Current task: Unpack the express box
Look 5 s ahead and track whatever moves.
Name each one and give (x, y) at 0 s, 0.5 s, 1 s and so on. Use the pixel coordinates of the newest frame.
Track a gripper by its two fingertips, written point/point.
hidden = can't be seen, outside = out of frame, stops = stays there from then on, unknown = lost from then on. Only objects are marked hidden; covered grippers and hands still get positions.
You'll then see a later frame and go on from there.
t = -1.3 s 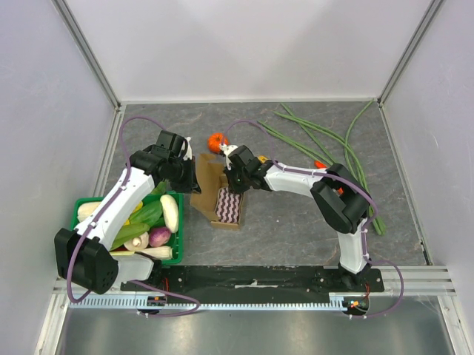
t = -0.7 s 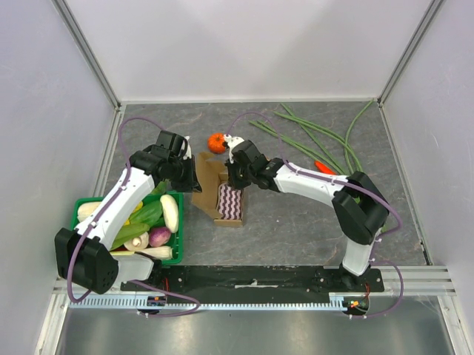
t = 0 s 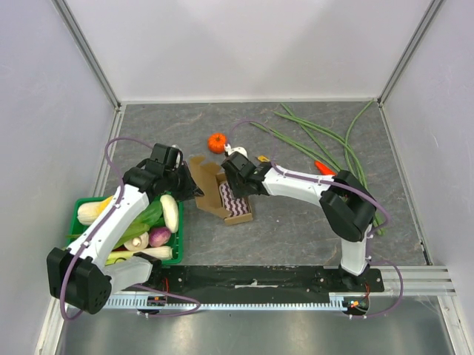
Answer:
purple and white zigzag sponge: (233, 198) (235, 198) (235, 198) (235, 198) (235, 195) (233, 195) (234, 195) (234, 195) (234, 195) (230, 186) (234, 178)
robot's right gripper: (234, 194)/(242, 191) (230, 200)/(245, 195) (234, 200)/(239, 199) (238, 198)/(238, 198) (235, 189)/(235, 189) (233, 194)/(240, 192) (232, 199)/(248, 194) (237, 200)/(238, 199) (239, 200)/(239, 200) (236, 188)/(236, 188) (227, 178)/(227, 178)

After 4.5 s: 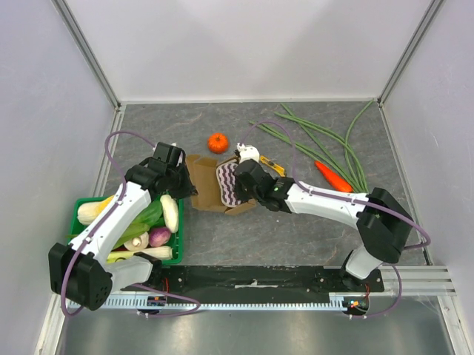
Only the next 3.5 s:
purple and white zigzag sponge: (230, 185) (237, 178) (272, 180) (279, 196) (273, 198) stops
robot's left gripper: (196, 192)/(196, 192) (196, 192)/(196, 192) (192, 182)/(195, 181) (185, 176)/(202, 172) (180, 170)/(201, 166) (179, 165)/(200, 162) (160, 180)/(180, 178) (148, 190)/(167, 188)
robot's right gripper: (236, 188)/(236, 188) (228, 177)/(228, 177) (281, 188)/(281, 188) (284, 200)/(284, 200) (272, 200)/(288, 199) (280, 179)/(306, 180) (346, 154)/(378, 162) (381, 164)/(415, 173)

